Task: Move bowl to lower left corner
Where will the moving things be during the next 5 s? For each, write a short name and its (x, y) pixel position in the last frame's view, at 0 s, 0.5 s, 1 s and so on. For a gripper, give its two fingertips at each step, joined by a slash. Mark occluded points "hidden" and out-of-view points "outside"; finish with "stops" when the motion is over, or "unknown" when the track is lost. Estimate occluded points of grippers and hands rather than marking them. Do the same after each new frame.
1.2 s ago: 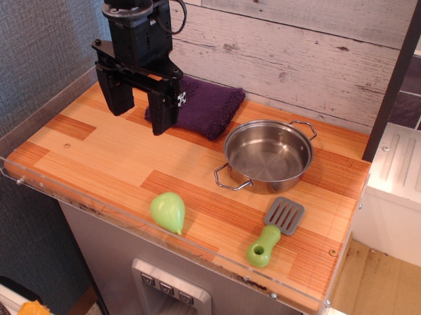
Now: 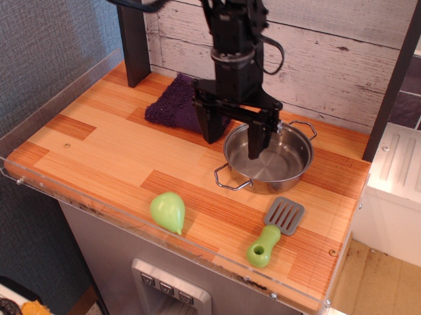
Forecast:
steel pot with two handles: (268, 156) (268, 157) (269, 157) (270, 157) (275, 160) (276, 143) (218, 108) (113, 103) (70, 103) (84, 124) (94, 138)
black robot gripper: (214, 140)/(257, 156) (216, 145)/(251, 158) (218, 150)/(246, 160) (220, 155)/(240, 163) (230, 156)/(240, 160) (230, 139)/(239, 143) (172, 113)/(180, 116) (73, 111)/(82, 114) (35, 103)/(44, 105) (50, 122)/(59, 125) (62, 136)/(71, 139)

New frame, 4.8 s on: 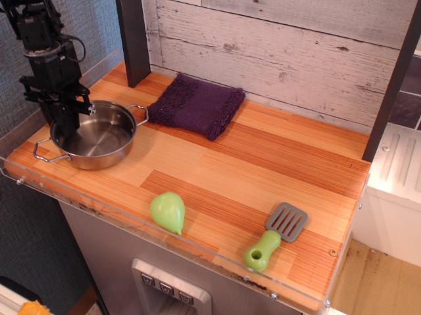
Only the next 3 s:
steel pot with two handles: (93, 135) (97, 143) (101, 147) stops
black robot gripper: (60, 131)/(69, 135) (64, 140)/(75, 143) (60, 136)/(80, 142) (68, 95)/(111, 108) (100, 106)/(144, 123) (126, 116)/(170, 134) (127, 116)/(171, 134)

